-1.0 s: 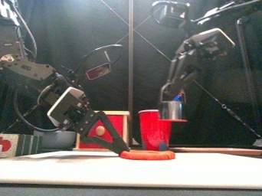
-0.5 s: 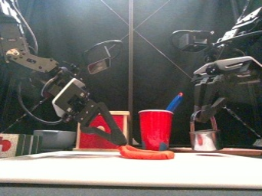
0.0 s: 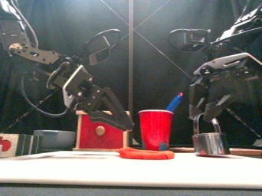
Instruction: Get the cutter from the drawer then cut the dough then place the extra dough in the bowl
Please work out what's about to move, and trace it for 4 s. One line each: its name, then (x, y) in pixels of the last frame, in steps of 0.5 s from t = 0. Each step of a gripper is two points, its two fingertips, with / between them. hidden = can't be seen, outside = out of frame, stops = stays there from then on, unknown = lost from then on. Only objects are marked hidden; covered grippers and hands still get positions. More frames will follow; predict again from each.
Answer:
orange dough ring: (146, 154) (145, 154) (145, 155) (145, 155) (127, 131) (97, 92) (65, 92) (60, 114) hidden
left gripper: (132, 129)/(129, 129) (140, 143)/(135, 143) (140, 151)/(135, 150) (137, 153)/(135, 152) (121, 126)/(119, 125) (96, 82)/(95, 81) (70, 79)/(69, 78) (63, 98)/(65, 96) (63, 99)/(68, 95)
right gripper: (193, 119)/(207, 120) (187, 107)/(200, 105) (181, 97)/(188, 97) (180, 95)/(184, 96) (176, 92)/(180, 92) (170, 85)/(173, 86) (168, 84)/(171, 85) (168, 84)/(170, 85) (163, 77)/(165, 79)

